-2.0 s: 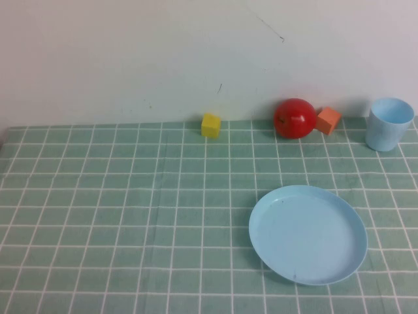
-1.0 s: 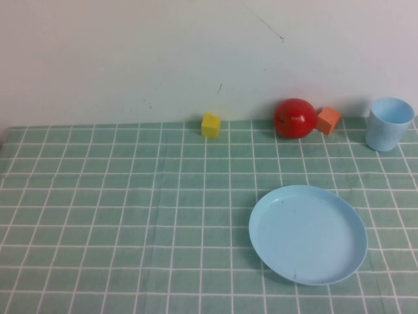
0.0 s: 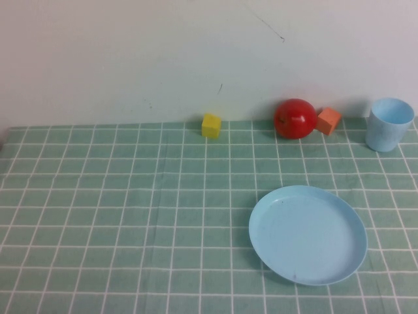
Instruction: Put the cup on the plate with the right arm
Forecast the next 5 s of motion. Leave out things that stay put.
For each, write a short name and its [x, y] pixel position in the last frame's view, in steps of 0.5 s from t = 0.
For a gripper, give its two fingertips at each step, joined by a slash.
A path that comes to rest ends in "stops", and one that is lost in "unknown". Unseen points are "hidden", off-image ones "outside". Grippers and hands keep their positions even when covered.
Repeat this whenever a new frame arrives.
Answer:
light blue cup: [389, 124] [389, 124] [389, 124] [389, 124] [389, 124] [389, 124] [389, 124] [388, 120] [385, 112] [383, 103] [359, 141]
robot's right gripper: outside outside outside outside outside outside [401, 98]/outside [390, 107]/[415, 102] [395, 127]/[399, 125] [396, 91]/[398, 91] [347, 163]/[349, 162]

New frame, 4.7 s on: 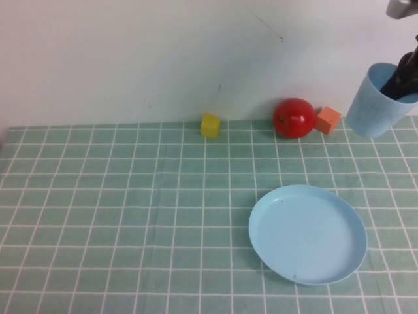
light blue cup: [381, 100] [343, 168] [317, 212] [311, 217] stops
robot's right gripper: [384, 96]/[386, 96] [322, 189]/[323, 188] [316, 208]/[318, 205] [307, 197]/[318, 183] [398, 61]/[398, 60] outside outside outside outside outside outside

